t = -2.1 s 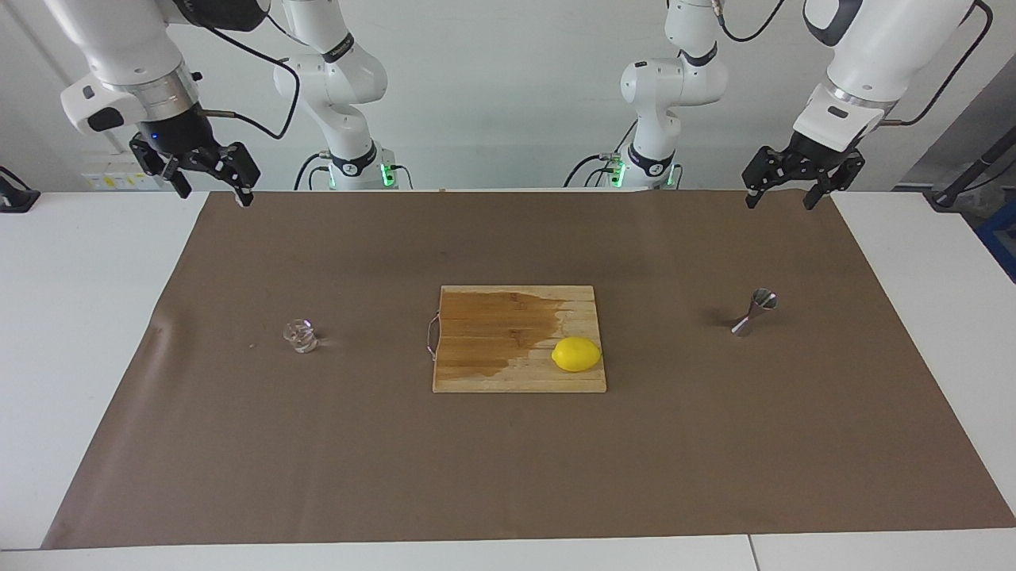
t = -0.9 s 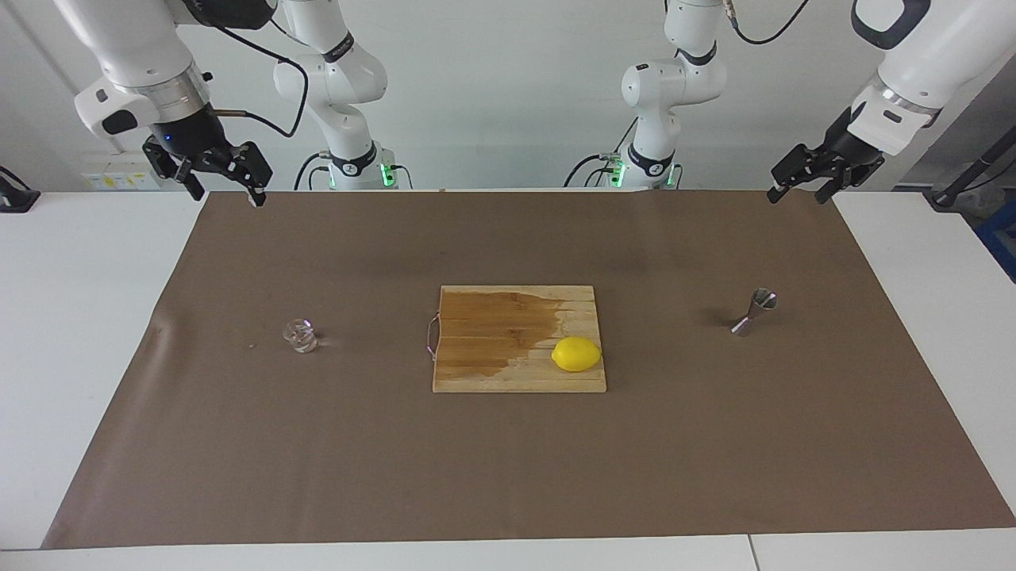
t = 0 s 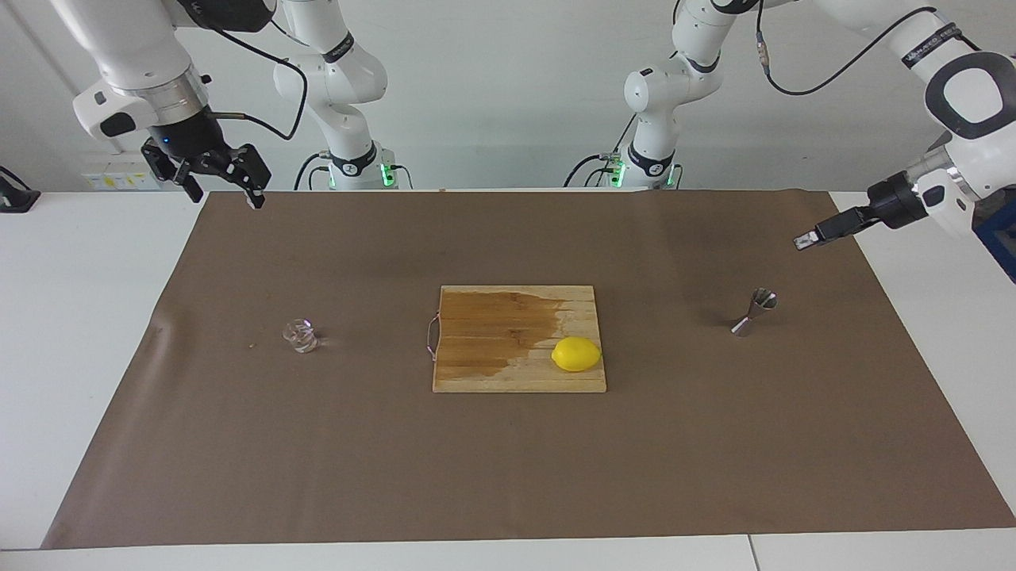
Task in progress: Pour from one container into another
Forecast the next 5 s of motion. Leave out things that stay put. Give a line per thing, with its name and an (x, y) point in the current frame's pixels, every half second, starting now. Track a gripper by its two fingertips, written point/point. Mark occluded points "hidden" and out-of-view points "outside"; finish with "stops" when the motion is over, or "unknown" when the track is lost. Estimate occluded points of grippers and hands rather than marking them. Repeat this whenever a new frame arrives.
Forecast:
robot's left gripper: (805, 259)/(813, 249) (816, 278)/(809, 256) (817, 290)/(806, 256) (809, 306)/(797, 269) (795, 316)/(782, 279) (783, 314)/(772, 277) (777, 318)/(766, 281) (763, 318)/(753, 282) stops
robot's right gripper: (200, 199)/(257, 204) (197, 205)/(255, 211) (205, 204)/(262, 211) (222, 202)/(279, 207) (218, 205)/(275, 209) (188, 199)/(245, 203) (172, 196)/(231, 202) stops

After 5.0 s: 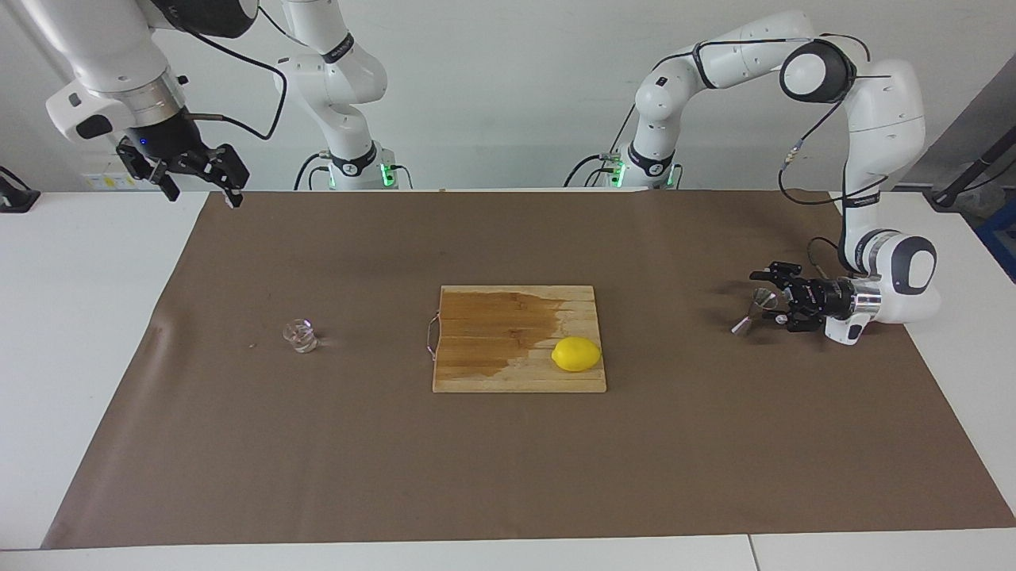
metal jigger: (754, 312) (754, 312) (754, 312) (754, 312) (754, 312) (753, 311) (751, 309) (749, 307) (715, 304) (661, 296) (606, 289)
robot's left gripper: (765, 313)/(753, 277) (766, 313)/(753, 278) (766, 316)/(753, 281) (767, 317)/(754, 281) (766, 316)/(754, 283) (761, 310)/(753, 289) (760, 310)/(753, 291) (763, 308)/(756, 289) (728, 305)/(722, 284) (669, 297)/(665, 276) (608, 291)/(604, 270)

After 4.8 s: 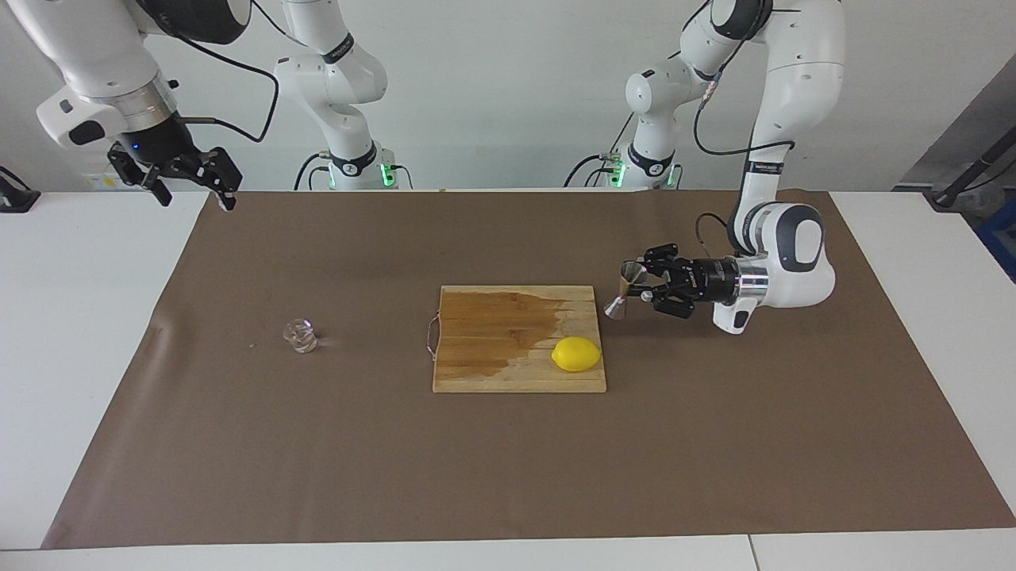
metal jigger: (625, 290) (561, 286) (548, 287) (533, 294) (526, 298) (517, 305) stops
robot's left gripper: (631, 291)/(627, 269) (565, 287)/(560, 266) (538, 292)/(532, 272) (530, 297)/(524, 277) (523, 302)/(517, 283) (517, 306)/(511, 287) (516, 307)/(510, 289) (516, 310)/(510, 293) (513, 312)/(508, 294) (516, 315)/(510, 297) (525, 324)/(514, 292)
robot's right gripper: (169, 201)/(229, 205) (169, 201)/(228, 205) (167, 202)/(228, 205) (167, 202)/(227, 205) (167, 202)/(227, 205) (167, 202)/(227, 205) (167, 202)/(227, 205) (167, 202)/(227, 205) (153, 204)/(214, 204) (137, 212)/(200, 207) (138, 225)/(198, 209)

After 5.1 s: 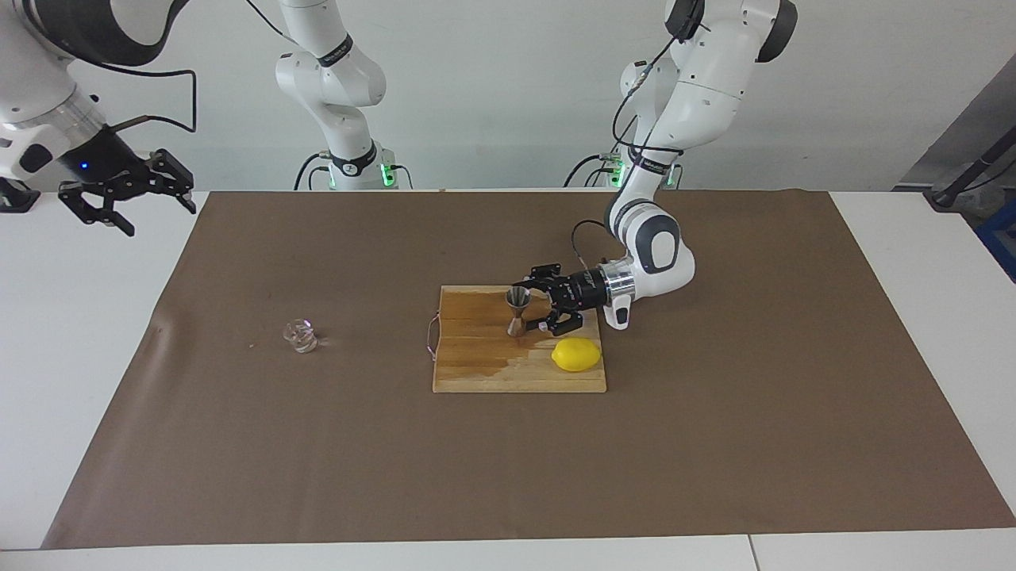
robot's left gripper: (527, 326)/(515, 291) (535, 330)/(521, 295) (570, 336)/(556, 302) (622, 331)/(616, 303) (659, 317)/(667, 295) (691, 295)/(719, 279) (726, 285)/(769, 278) (739, 267)/(791, 269) (734, 246)/(790, 250) (736, 244)/(792, 249) (765, 248)/(819, 248)
robot's right gripper: (134, 230)/(192, 210) (140, 256)/(187, 224) (171, 293)/(206, 250) (206, 325)/(229, 281) (242, 348)/(258, 304) (270, 363)/(284, 321) (282, 360)/(294, 319) (295, 359)/(305, 318) (298, 359)/(308, 319) (299, 357)/(307, 321) (306, 351)/(311, 328)

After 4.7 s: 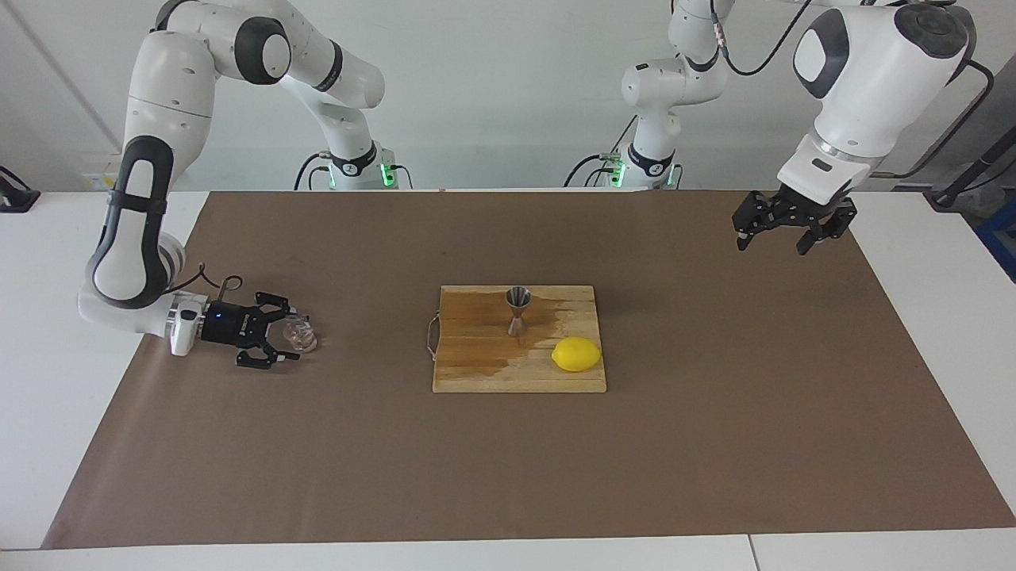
small clear glass: (300, 335) (300, 336) (301, 335) (307, 328) (326, 309) (391, 295) (454, 280) (480, 274) (485, 276) (492, 277) (496, 278)
robot's left gripper: (744, 245)/(799, 249) (769, 244)/(822, 243) (780, 236)/(833, 235) stops
robot's right gripper: (300, 357)/(308, 322) (307, 351)/(312, 329) (305, 352)/(310, 330) (324, 333)/(328, 310) (373, 318)/(374, 295) (447, 304)/(443, 283) (474, 291)/(468, 271) (493, 290)/(488, 270) (496, 291)/(491, 271) stops

